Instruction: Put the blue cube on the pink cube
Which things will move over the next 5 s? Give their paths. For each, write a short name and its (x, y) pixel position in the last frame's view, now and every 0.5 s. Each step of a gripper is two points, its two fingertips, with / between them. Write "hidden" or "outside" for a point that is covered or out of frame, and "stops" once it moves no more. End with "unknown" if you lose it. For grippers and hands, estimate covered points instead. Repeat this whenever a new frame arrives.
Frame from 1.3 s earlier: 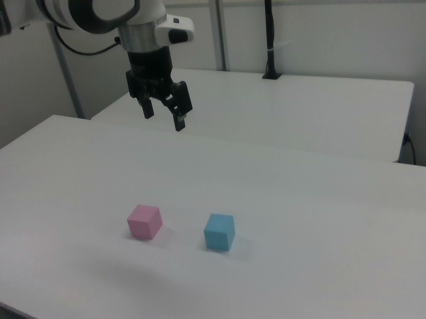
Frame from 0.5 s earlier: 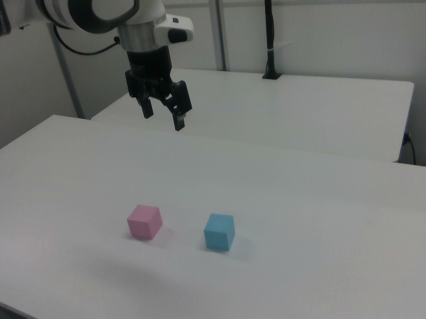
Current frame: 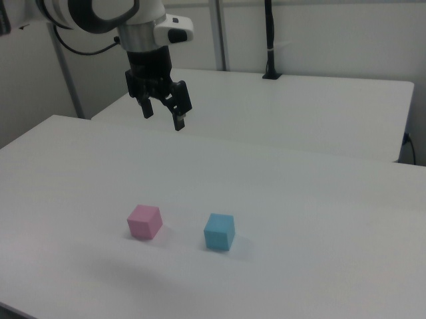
blue cube: (220, 232) (220, 232) (219, 232) (217, 232) (215, 231) (206, 224) (184, 205) (172, 204) (160, 203) (149, 203) (149, 203)
gripper: (180, 129)/(151, 118) (190, 137)/(160, 131) (223, 182)/(192, 179) (231, 209)/(197, 206) (235, 221)/(202, 218) (222, 232)/(200, 230) (188, 199)/(167, 196) (151, 191)/(133, 187) (150, 200)/(133, 196) (161, 198)/(133, 194) (156, 177)/(128, 173)

